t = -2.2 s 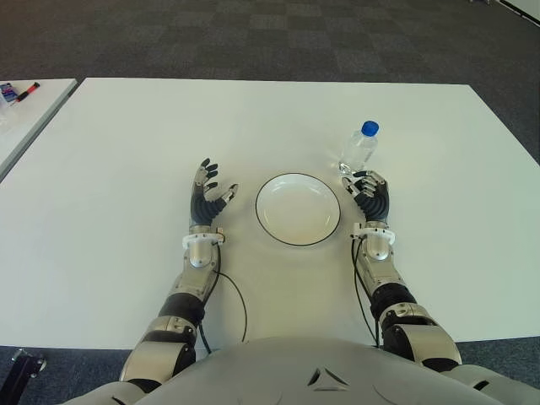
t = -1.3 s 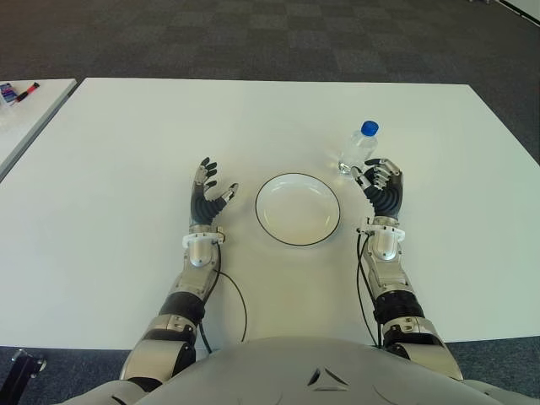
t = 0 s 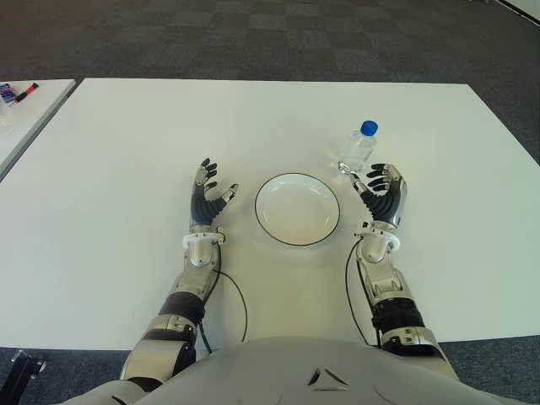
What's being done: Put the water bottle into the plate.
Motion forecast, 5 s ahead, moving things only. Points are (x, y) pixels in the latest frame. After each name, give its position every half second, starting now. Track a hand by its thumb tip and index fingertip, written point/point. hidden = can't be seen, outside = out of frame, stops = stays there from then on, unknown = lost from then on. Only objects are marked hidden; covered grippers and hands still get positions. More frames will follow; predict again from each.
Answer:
right robot hand: (350, 173)/(371, 167) (352, 172)/(382, 158) (353, 171)/(389, 157) (350, 172)/(385, 158) (347, 171)/(383, 158) (344, 164)/(378, 150) (342, 157)/(374, 143) (343, 152)/(373, 139) (343, 151)/(373, 138) (344, 149)/(373, 137) (346, 145)/(373, 136)

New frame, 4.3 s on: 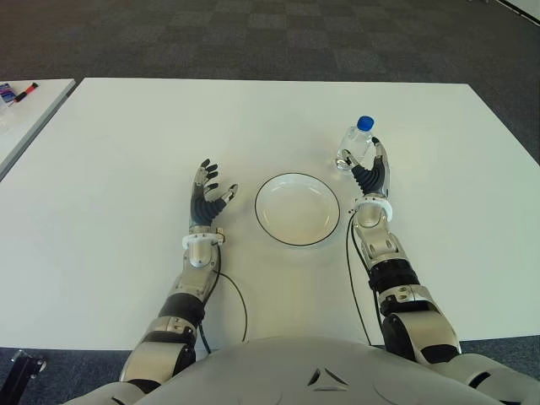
clear water bottle with blue cap: (354, 144) (354, 144) (354, 143) (352, 143) (350, 141) (349, 140) (346, 139) stops
right robot hand: (343, 150)/(373, 138) (345, 147)/(373, 136) (347, 143)/(373, 135) (345, 142)/(372, 134) (343, 141)/(370, 132) (342, 139)/(368, 130) (340, 134)/(365, 126) (339, 130)/(363, 122) (337, 128)/(361, 119) (335, 124)/(360, 115) (335, 123)/(360, 114)

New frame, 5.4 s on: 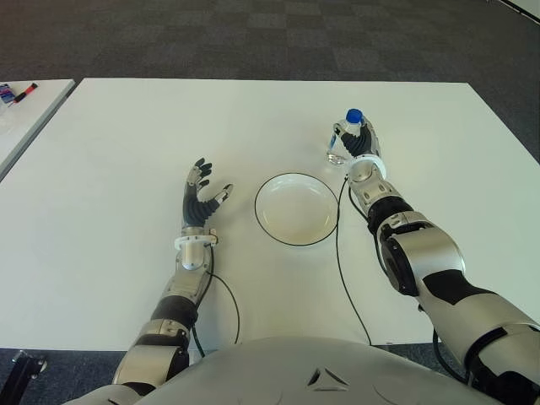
clear water bottle with blue cap: (344, 138) (344, 138) (344, 138) (344, 138) (343, 141) (340, 145) stops
right robot hand: (335, 124)/(360, 116) (334, 125)/(360, 117) (335, 126)/(361, 118) (337, 126)/(361, 119) (339, 125)/(360, 120) (334, 129)/(357, 122) (330, 132)/(355, 124) (329, 132)/(355, 124) (329, 132)/(354, 125) (331, 135)/(357, 127) (333, 136)/(358, 128)

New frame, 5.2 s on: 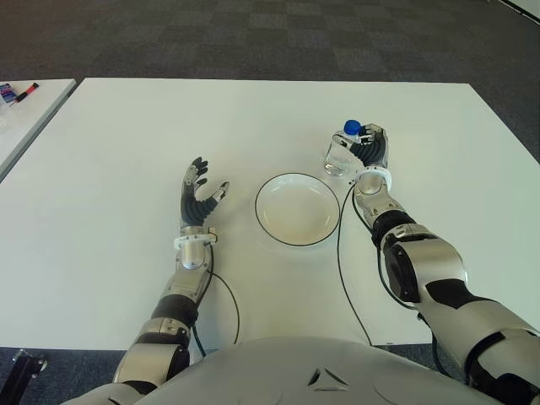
right robot hand: (333, 136)/(359, 128) (334, 135)/(359, 128) (334, 135)/(359, 128) (336, 133)/(358, 127) (337, 126)/(356, 121) (338, 120)/(355, 116) (338, 116)/(355, 112) (339, 114)/(355, 110) (338, 113)/(356, 108) (332, 115)/(353, 105) (329, 119)/(354, 104)

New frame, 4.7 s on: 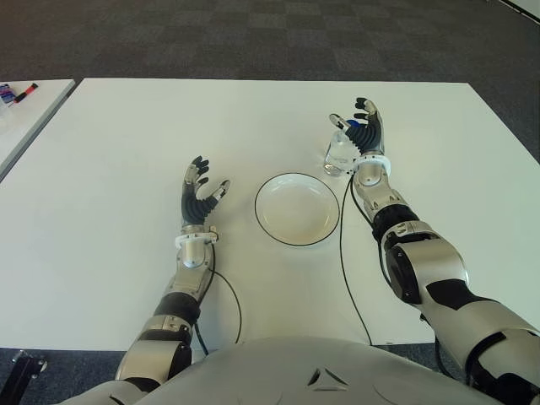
right robot hand: (331, 116)/(356, 100) (327, 121)/(352, 106) (326, 128)/(348, 115) (325, 132)/(349, 119) (325, 135)/(350, 123) (325, 136)/(351, 124) (325, 137)/(351, 124) (324, 138)/(352, 125) (323, 142)/(351, 129) (323, 145)/(350, 132) (323, 146)/(350, 134)

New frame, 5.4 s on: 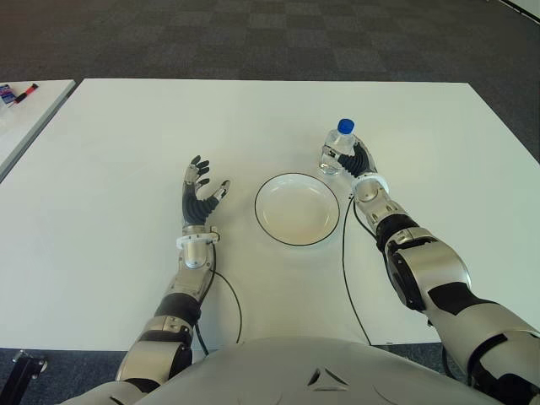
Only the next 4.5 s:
right robot hand: (323, 148)/(351, 136) (324, 151)/(352, 139) (324, 154)/(354, 143) (324, 154)/(353, 145) (325, 154)/(352, 148) (327, 154)/(351, 149) (327, 154)/(350, 150) (326, 154)/(350, 150) (326, 155)/(349, 151) (324, 161)/(347, 152)

